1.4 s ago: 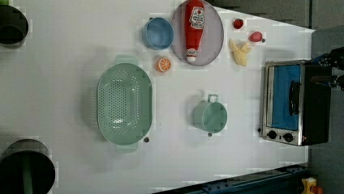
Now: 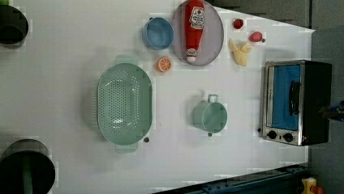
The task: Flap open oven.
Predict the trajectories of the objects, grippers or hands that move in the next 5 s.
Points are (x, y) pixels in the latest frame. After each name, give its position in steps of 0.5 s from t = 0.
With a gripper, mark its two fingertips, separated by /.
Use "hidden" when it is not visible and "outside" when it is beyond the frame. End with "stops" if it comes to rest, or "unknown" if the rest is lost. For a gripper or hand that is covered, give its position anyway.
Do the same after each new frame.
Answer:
blue oven door with black handle: (286, 98) (286, 98) (286, 98) (286, 98) (286, 98) (286, 98) (284, 98) (282, 98) (272, 97) (260, 97) (257, 96)
robot gripper: (322, 115)/(320, 110) (312, 114)/(310, 110) (315, 106)/(315, 102) (312, 105)/(312, 101) (304, 105)/(304, 101) (297, 103)/(297, 100) (291, 101)/(291, 98) (286, 99)/(286, 96) (270, 99)/(270, 96) (253, 99)/(253, 96) (248, 99)/(248, 96)

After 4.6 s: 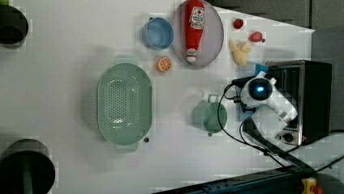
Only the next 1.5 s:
robot gripper: (251, 99)/(251, 96) (247, 99)/(247, 96) (247, 96)/(247, 92) (257, 83)/(257, 79)

